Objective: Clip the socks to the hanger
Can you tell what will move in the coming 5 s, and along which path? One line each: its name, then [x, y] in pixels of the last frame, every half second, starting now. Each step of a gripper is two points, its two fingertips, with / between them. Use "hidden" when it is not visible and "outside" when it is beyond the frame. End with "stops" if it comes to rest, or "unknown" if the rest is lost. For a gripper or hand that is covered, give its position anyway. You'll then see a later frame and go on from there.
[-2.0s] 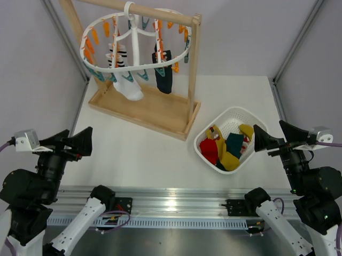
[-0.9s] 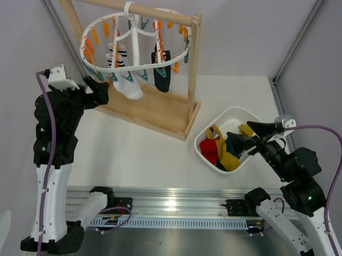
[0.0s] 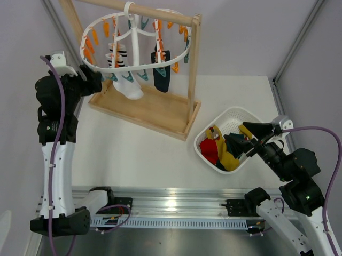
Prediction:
robot's left gripper: [81, 75]/[100, 73] [84, 74]/[101, 72] [86, 73]/[102, 71] [87, 76]/[102, 75] [88, 73]/[103, 73] [90, 73]/[103, 72] [91, 74]/[104, 73] [98, 73]/[100, 72] [102, 74]/[102, 74] [99, 75]/[99, 75] [99, 78]/[99, 78]
robot's right gripper: [225, 134]/[242, 122] [224, 135]/[241, 122] [223, 135]/[241, 123] [224, 136]/[241, 124] [224, 137]/[241, 124] [224, 138]/[241, 125] [224, 138]/[241, 125] [224, 138]/[241, 125] [218, 134]/[234, 123] [206, 119]/[224, 118] [209, 133]/[224, 134]

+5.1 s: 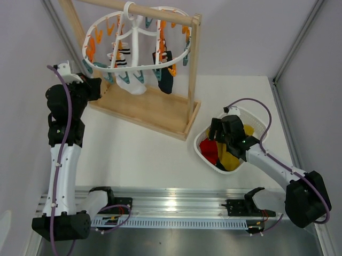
robot's left gripper: [99, 79]/[100, 79] [94, 81]/[101, 79] [89, 81]/[101, 79] [88, 75]/[100, 72] [90, 75]/[102, 73] [93, 72]/[103, 71] [98, 69]/[103, 69] [101, 71]/[101, 71] [102, 75]/[103, 75] [97, 78]/[102, 78] [88, 81]/[104, 79]
robot's right gripper: [210, 133]/[224, 134] [211, 128]/[226, 129] [212, 127]/[228, 126] [212, 128]/[228, 126] stops

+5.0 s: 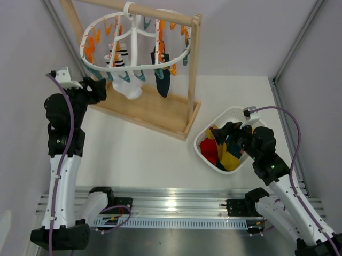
robot's left gripper: [88, 81]/[104, 79] [84, 78]/[99, 77] [86, 75]/[100, 75] [86, 73]/[100, 73] [88, 68]/[101, 69] [92, 68]/[100, 69] [92, 70]/[101, 71] [86, 71]/[99, 72] [87, 73]/[101, 74] [90, 72]/[103, 73] [90, 68]/[100, 69]

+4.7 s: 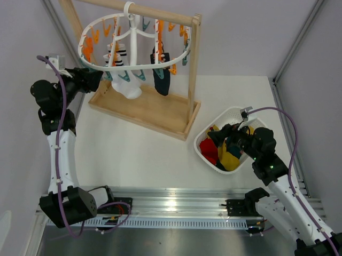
yellow sock: [223, 149] [223, 149] [223, 149] [223, 149] [223, 149] [223, 149] [223, 150] [225, 147] [208, 136] [162, 130] [127, 115]
robot's left gripper: [90, 69]/[102, 71] [92, 68]/[99, 69] [96, 70]/[101, 71] [92, 73]/[96, 73] [94, 73]/[98, 72] [96, 73]/[99, 72] stops
robot's right gripper: [209, 132]/[223, 127] [209, 132]/[222, 127] [209, 132]/[223, 127] [212, 129]/[227, 128] [212, 127]/[227, 127] [209, 131]/[221, 130] [206, 133]/[218, 133] [217, 130]/[217, 130] [209, 117]/[209, 117] [153, 117]/[153, 117] [123, 104]/[123, 104]

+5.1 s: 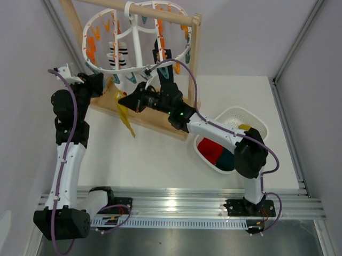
yellow sock: [123, 111] [114, 108] [114, 107] [115, 109] [114, 110] [114, 111] [114, 110] [113, 110] [114, 107] stops
white round clip hanger: [137, 38] [133, 36] [131, 36] [129, 35] stops
robot's right gripper: [119, 101]/[119, 101] [111, 96]/[111, 96] [112, 96]/[112, 96] [112, 98]/[112, 98] [111, 100]/[111, 100] [111, 100]/[111, 100] [110, 98]/[110, 98] [110, 96]/[110, 96] [112, 95]/[112, 95] stops

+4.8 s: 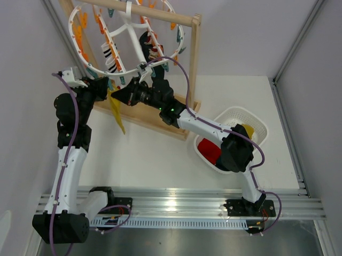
yellow sock: [115, 106] [115, 105] [119, 105] [119, 99] [115, 102] [113, 103] [112, 101] [114, 99] hidden [109, 95] [109, 95]
white round clip hanger: [126, 35] [127, 35] [130, 35] [132, 35] [136, 38] stops
robot's left gripper: [104, 78]/[106, 77] [104, 78]/[106, 77] [97, 80]/[111, 78] [90, 85]/[109, 81] [88, 91]/[108, 87] [91, 92]/[110, 89] [105, 91]/[122, 86] [113, 83]/[132, 76] [119, 83]/[135, 77] [119, 80]/[134, 74] [119, 79]/[134, 73]
robot's right gripper: [113, 94]/[113, 94] [113, 94]/[113, 94] [113, 93]/[115, 93] [110, 98]/[119, 95] [118, 110]/[132, 104] [143, 125]/[158, 111] [192, 116]/[211, 109] [213, 119]/[231, 117] [215, 120]/[233, 120] [214, 122]/[231, 121] [213, 123]/[230, 121]

